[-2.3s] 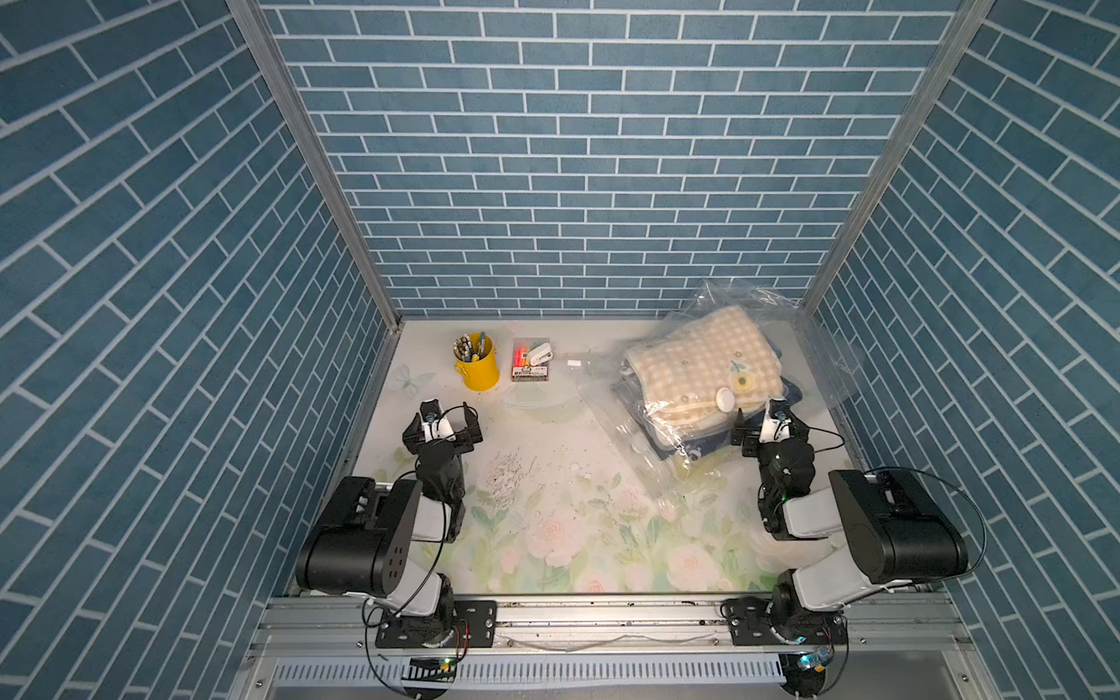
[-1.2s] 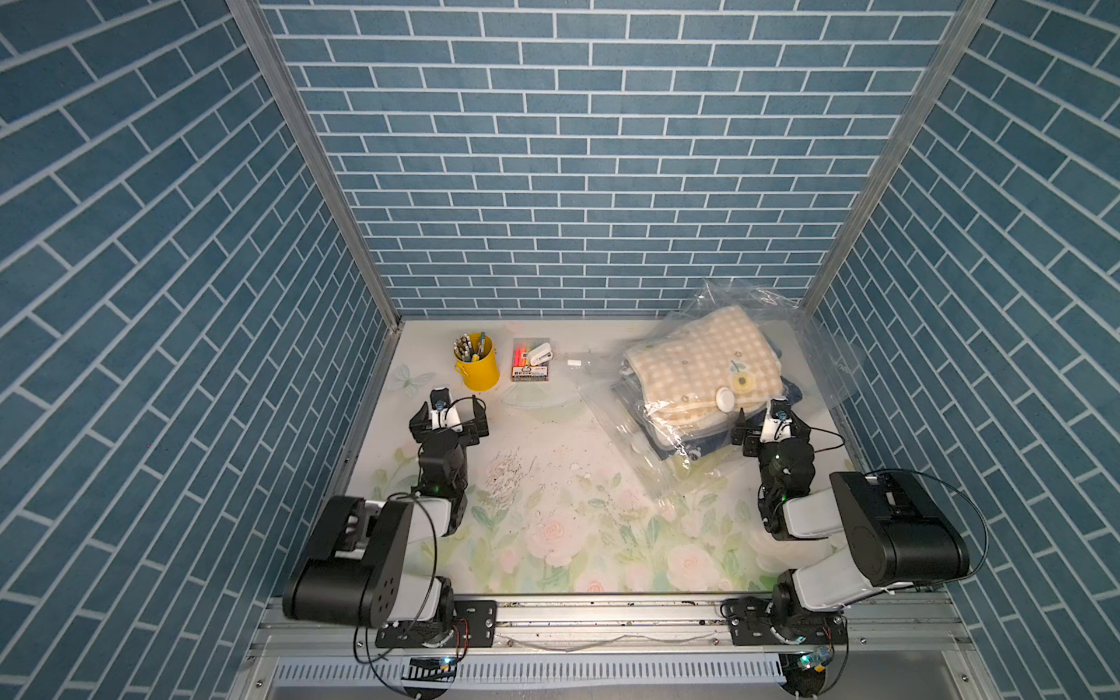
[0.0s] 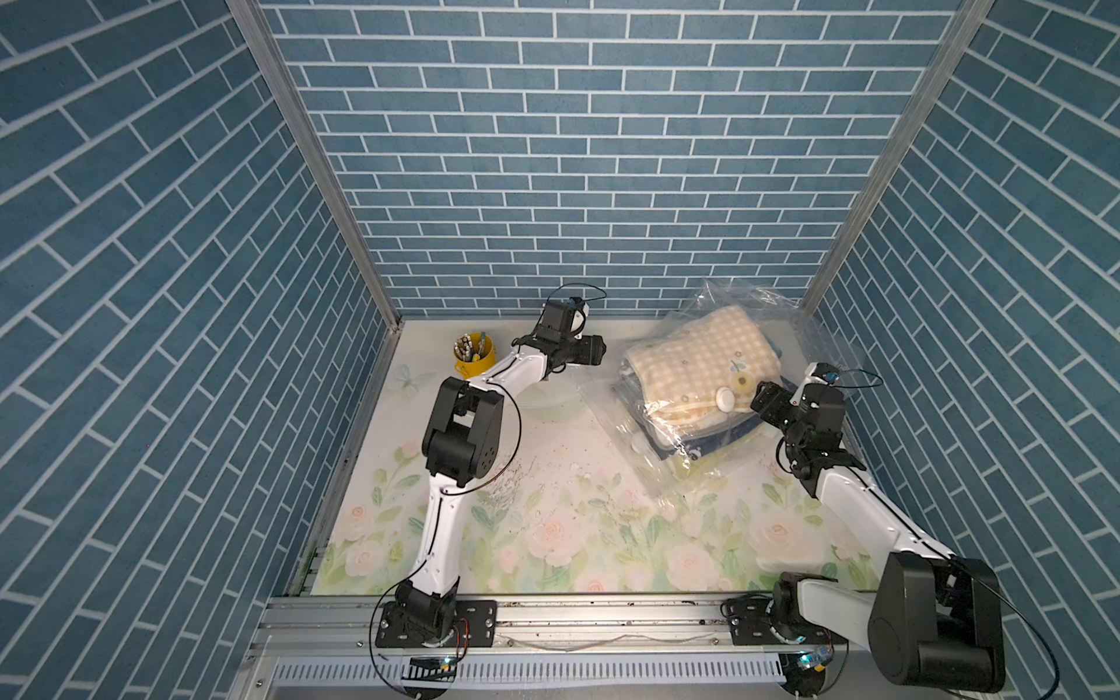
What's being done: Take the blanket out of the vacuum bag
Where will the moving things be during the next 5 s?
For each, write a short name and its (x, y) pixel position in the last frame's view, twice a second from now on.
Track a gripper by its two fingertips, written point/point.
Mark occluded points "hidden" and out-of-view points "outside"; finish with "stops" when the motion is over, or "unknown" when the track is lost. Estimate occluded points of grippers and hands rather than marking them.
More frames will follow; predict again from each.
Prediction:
clear plastic vacuum bag: (709, 381) (709, 381) (709, 381) (699, 397) (662, 398) (633, 397) stops
beige checked blanket: (703, 373) (703, 373) (703, 373) (694, 388) (657, 391) (631, 391) stops
left gripper: (605, 346)/(604, 355) (599, 371)/(597, 380) (599, 384)/(598, 393) (589, 420)/(587, 429) (579, 456)/(577, 464) (586, 482)/(583, 490) (612, 485)/(608, 494) (615, 483)/(611, 495) (610, 502)/(623, 497) (617, 492)/(632, 480) (639, 450)/(653, 442)
right gripper: (753, 401)/(765, 381) (750, 405)/(761, 385) (756, 406)/(766, 388) (773, 413)/(785, 397) (719, 380)/(728, 366) (669, 346)/(678, 336) (666, 339)/(676, 330) (693, 363)/(712, 357) (717, 407)/(745, 405) (722, 437)/(750, 439) (720, 463)/(743, 461)

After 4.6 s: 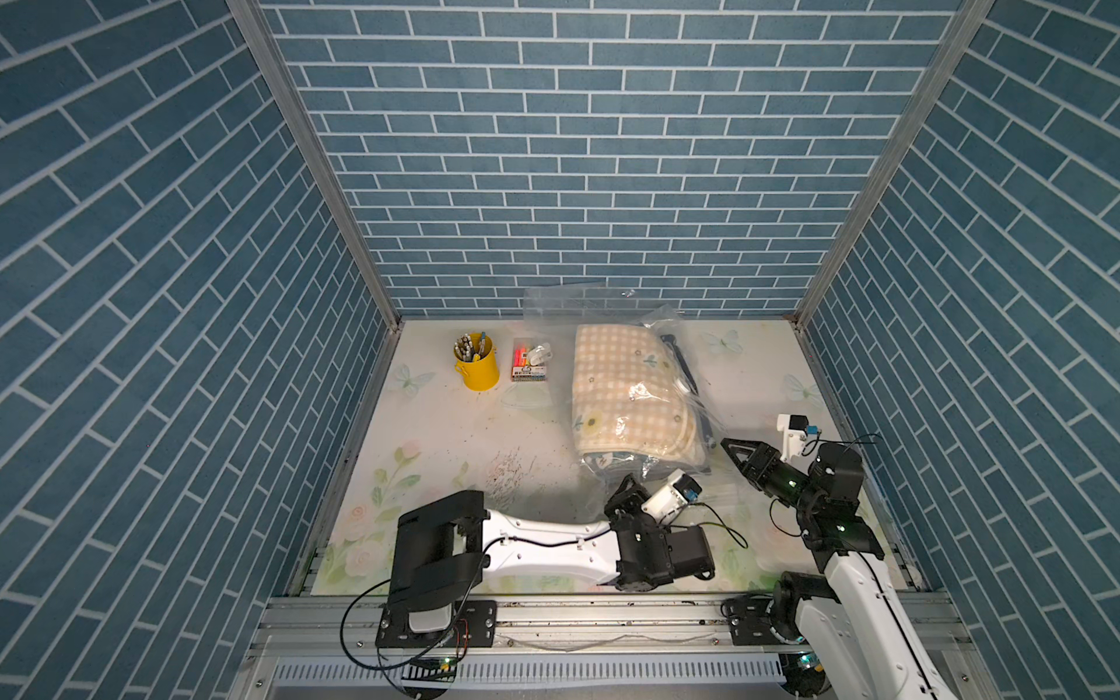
left gripper: (619, 485)/(632, 474) (644, 441)/(658, 434) (652, 432)/(662, 425) (646, 431)/(654, 425) (632, 436)/(640, 430) (620, 439)/(627, 434) (617, 440)/(624, 435) (614, 442)/(621, 437) stops
right gripper: (721, 441)/(749, 443) (719, 469)/(742, 466) (707, 482)/(727, 478) (695, 484)/(713, 479) (684, 480)/(700, 471) (674, 475)/(689, 464) (670, 469)/(686, 456) (667, 466)/(685, 452) (668, 462)/(686, 448) (667, 447)/(688, 435) (666, 444)/(687, 432)

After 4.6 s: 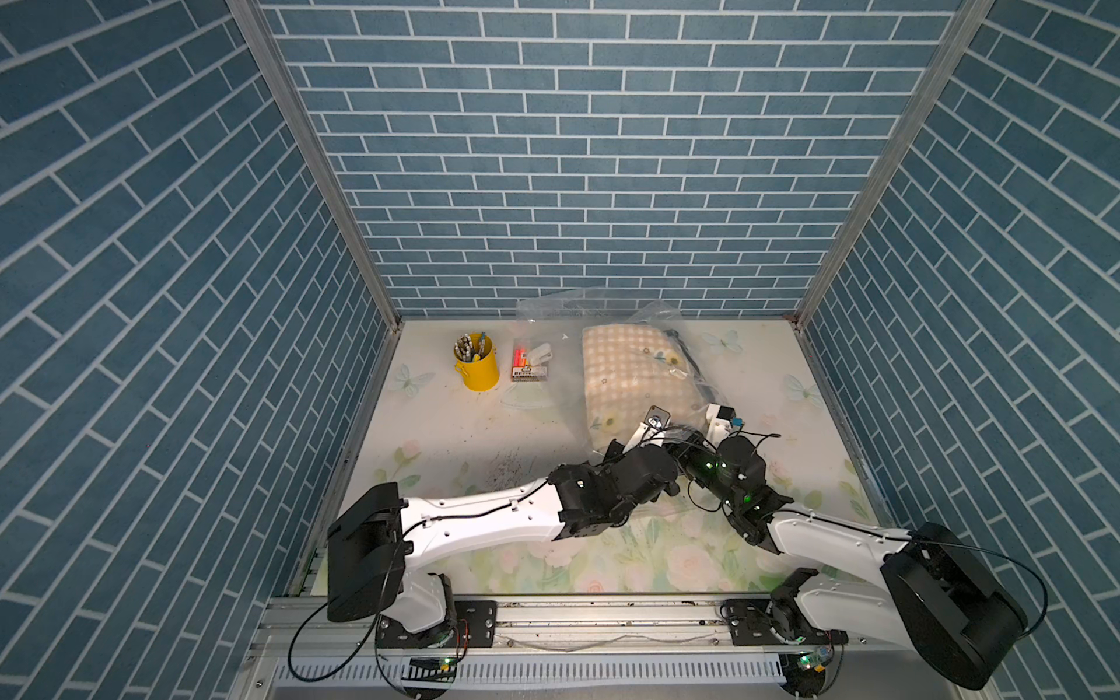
beige checked blanket: (641, 392) (641, 392) (641, 392) (641, 392) (641, 392) (643, 394) (647, 403) (654, 415) (666, 414) (709, 369) (751, 323)
left gripper: (609, 444)/(616, 439) (608, 444)/(615, 439) (606, 443)/(614, 438) (605, 443)/(613, 437) (605, 443)/(613, 437) (611, 442)/(618, 436) (615, 438)/(622, 433) (610, 432)/(617, 427) (602, 432)/(609, 427) (584, 439)/(591, 433) (567, 445)/(574, 440)
right gripper: (667, 444)/(688, 432) (665, 444)/(687, 432) (664, 444)/(685, 432) (663, 445)/(683, 432) (659, 446)/(678, 434) (665, 445)/(679, 435) (677, 450)/(688, 443) (677, 456)/(689, 451) (692, 430)/(701, 427) (732, 360)/(741, 356) (772, 290)/(780, 286)

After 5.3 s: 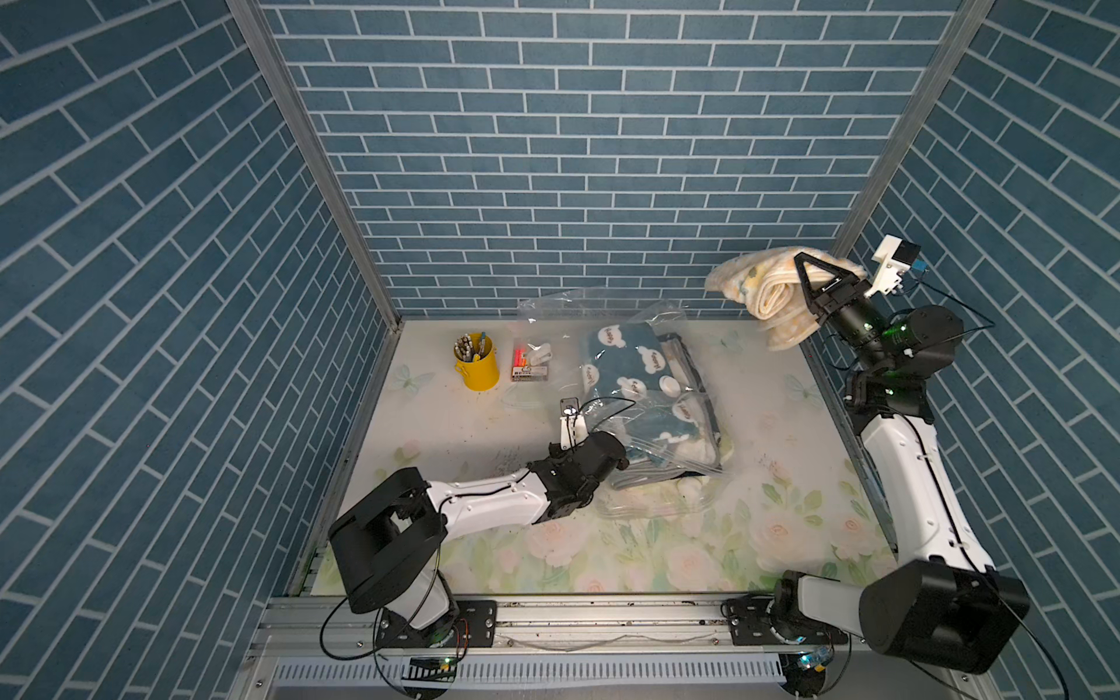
beige checked blanket: (782, 292) (784, 371) (775, 323) (768, 390) (767, 408) (767, 412) (765, 413) (759, 410) stops
blue blanket with white patterns: (642, 395) (616, 397) stops
left gripper: (549, 448)/(557, 443) (509, 434)/(516, 429) (511, 434)/(518, 429) (512, 437)/(519, 432) (511, 439)/(518, 434) (517, 442)/(524, 437) (520, 442)/(527, 436) (524, 440)/(531, 435) (523, 452)/(530, 447) (541, 469)/(548, 464) (573, 478)/(580, 473)
right gripper: (796, 259)/(805, 254) (801, 318)/(810, 315) (788, 288)/(796, 283) (769, 420)/(779, 416) (759, 456)/(778, 456) (776, 418)/(796, 409) (758, 393)/(773, 377) (739, 385)/(749, 367) (701, 368)/(710, 355) (666, 358)/(677, 347) (652, 358)/(662, 348)

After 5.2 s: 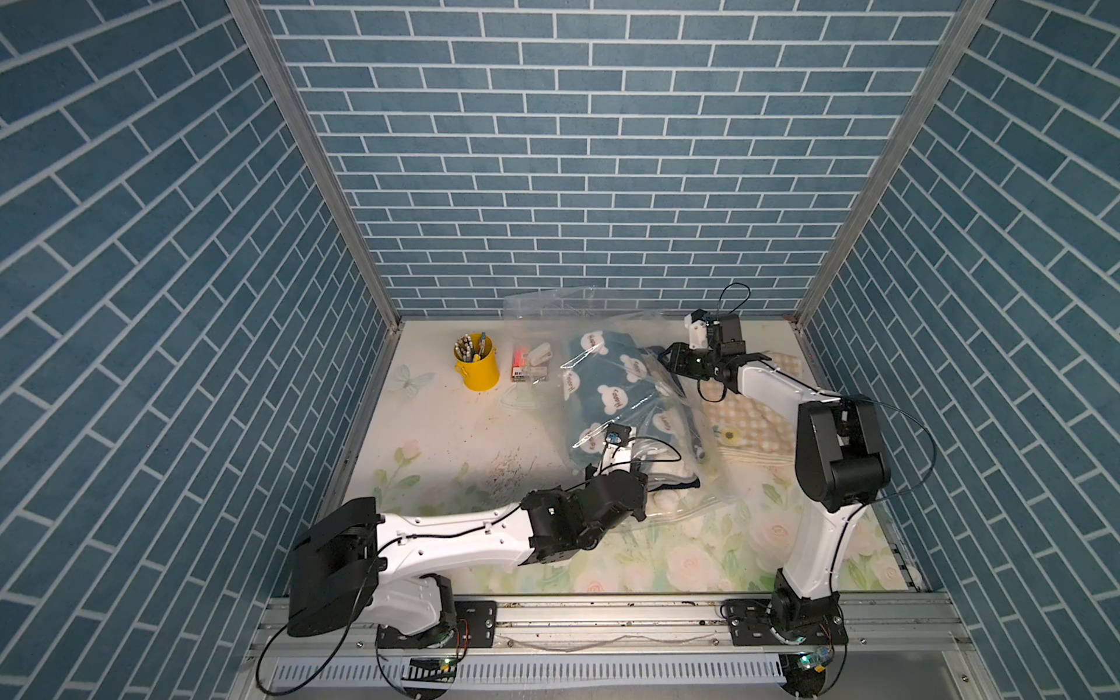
left gripper: (585, 471)/(591, 466) (599, 462)/(605, 457) (619, 437)/(628, 432) (638, 429)/(646, 424) (632, 413)/(639, 408) (605, 422)/(613, 416) (602, 429)/(609, 423) (597, 430)/(604, 424) (591, 430)/(599, 425) stops
right gripper: (658, 357)/(667, 348) (672, 373)/(686, 367) (693, 418)/(711, 416) (692, 448)/(711, 446) (660, 486)/(681, 480) (661, 473)/(677, 471) (651, 471)/(669, 464) (659, 466)/(672, 454) (667, 462)/(675, 444) (654, 472)/(667, 459) (641, 481)/(658, 474)

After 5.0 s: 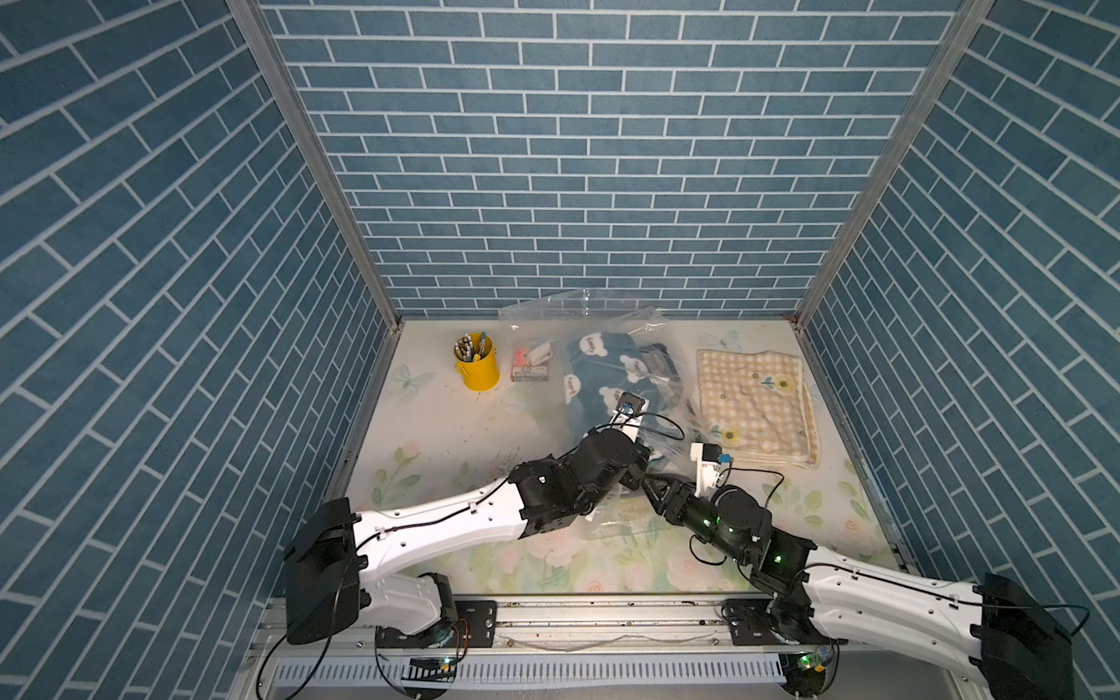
right gripper: (641, 481)/(658, 474) (646, 469)/(663, 466) (642, 469)/(661, 466) (644, 469)/(663, 466) (639, 465)/(658, 458) (633, 459)/(650, 448) (635, 449)/(654, 439) (645, 447)/(663, 441) (647, 455)/(665, 451) (641, 458)/(658, 450) (632, 455)/(649, 443)

